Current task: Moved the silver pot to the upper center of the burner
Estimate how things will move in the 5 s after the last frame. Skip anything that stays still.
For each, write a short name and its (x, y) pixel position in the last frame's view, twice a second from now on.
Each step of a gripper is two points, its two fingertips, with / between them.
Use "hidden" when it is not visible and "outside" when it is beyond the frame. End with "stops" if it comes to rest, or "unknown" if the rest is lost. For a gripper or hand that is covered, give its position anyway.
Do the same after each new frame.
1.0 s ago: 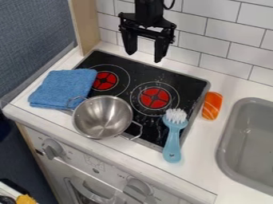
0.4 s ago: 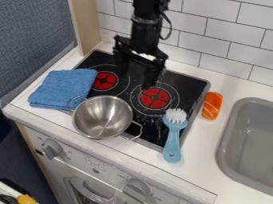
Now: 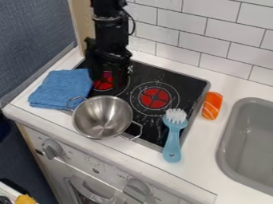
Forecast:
silver pot: (103, 117) (103, 117) (103, 117) (103, 117) (103, 117) (109, 105) (115, 94) (121, 80) (125, 66) (127, 64) (128, 63)
black robot gripper: (96, 80)/(118, 91) (93, 92)/(110, 103) (90, 97)/(106, 107) (90, 101)/(105, 115) (93, 108)/(99, 114) (95, 99)/(100, 103) (97, 89)/(101, 92) (99, 78)/(103, 80) (104, 68)/(107, 67) (106, 66)/(109, 65) (106, 62)/(113, 64)

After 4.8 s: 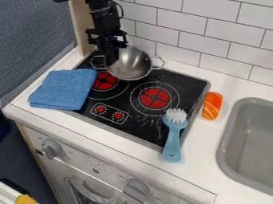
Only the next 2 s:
black robot gripper: (107, 65)/(111, 64) (105, 59)/(116, 64) (100, 53)/(119, 61) (100, 47)/(124, 56) (113, 49)/(142, 59)

